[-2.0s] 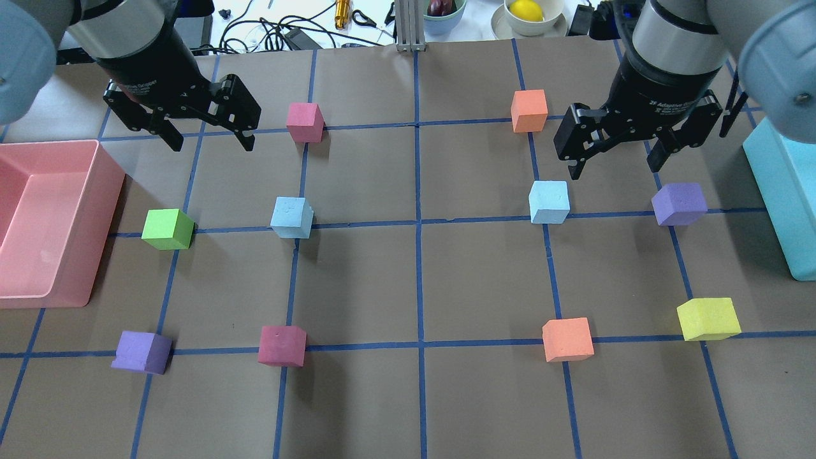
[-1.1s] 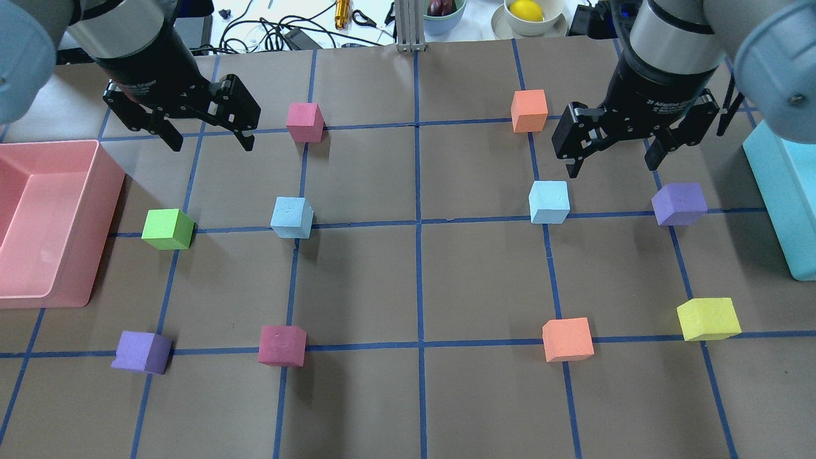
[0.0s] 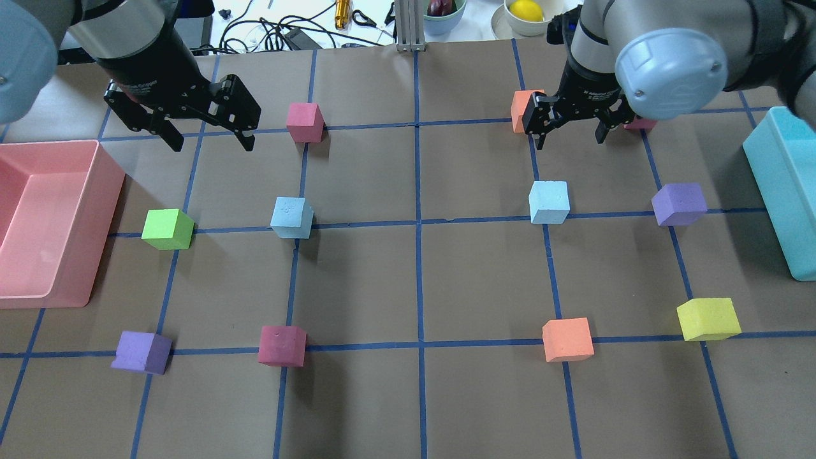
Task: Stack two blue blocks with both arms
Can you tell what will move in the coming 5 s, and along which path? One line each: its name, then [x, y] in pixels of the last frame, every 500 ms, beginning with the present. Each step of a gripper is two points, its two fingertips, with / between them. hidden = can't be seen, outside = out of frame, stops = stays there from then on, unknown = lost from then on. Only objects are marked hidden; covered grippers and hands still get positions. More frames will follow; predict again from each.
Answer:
light blue block: [549, 201] [549, 201] [549, 201] [549, 201] [549, 200] [519, 203] [464, 233] [426, 274] [418, 278] stops
light blue block: [292, 217] [292, 217] [292, 217] [292, 217] [292, 217] [291, 217] [290, 214] [288, 201] [286, 194] [291, 192] [301, 195]
robot's left gripper: [185, 147]/[250, 146] [187, 150]/[251, 149] [188, 153]/[252, 152] [225, 145]/[279, 144] [257, 195]/[303, 195] [270, 225]/[312, 226] [279, 224]/[306, 224] [278, 210]/[303, 210] [275, 198]/[303, 198] [277, 199]/[305, 198] [287, 202]/[314, 200]
robot's right gripper: [542, 144]/[597, 139] [534, 163]/[583, 159] [529, 182]/[575, 179] [528, 202]/[572, 199] [535, 202]/[565, 200] [514, 196]/[542, 196] [445, 238]/[475, 240] [412, 276]/[442, 279] [406, 280]/[434, 282] [403, 277]/[435, 280] [398, 257]/[445, 262]

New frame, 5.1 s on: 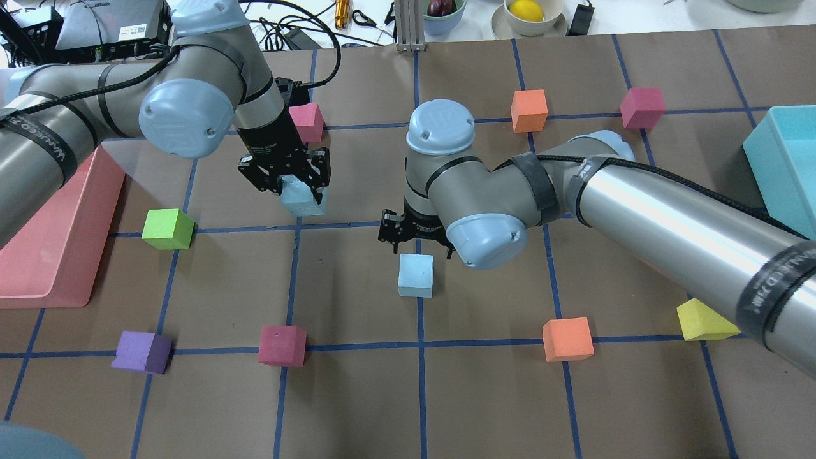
light blue block: [302, 195] [335, 214] [368, 232] [401, 250] [405, 254] stops
robot's left gripper: [292, 204]/[319, 201] [358, 229]/[387, 225] [404, 257]/[434, 254] [393, 260]/[421, 260] [393, 260]/[421, 260] [395, 266]/[423, 266] [397, 267]/[424, 267] [385, 263]/[435, 263] [384, 230]/[437, 227] [302, 137]/[363, 127] [220, 97]/[285, 87]
robot's right gripper: [402, 249]/[450, 254] [474, 195]/[527, 200] [542, 179]/[603, 181] [572, 178]/[642, 180] [573, 179]/[643, 180] [573, 178]/[644, 179] [574, 179]/[644, 180] stops

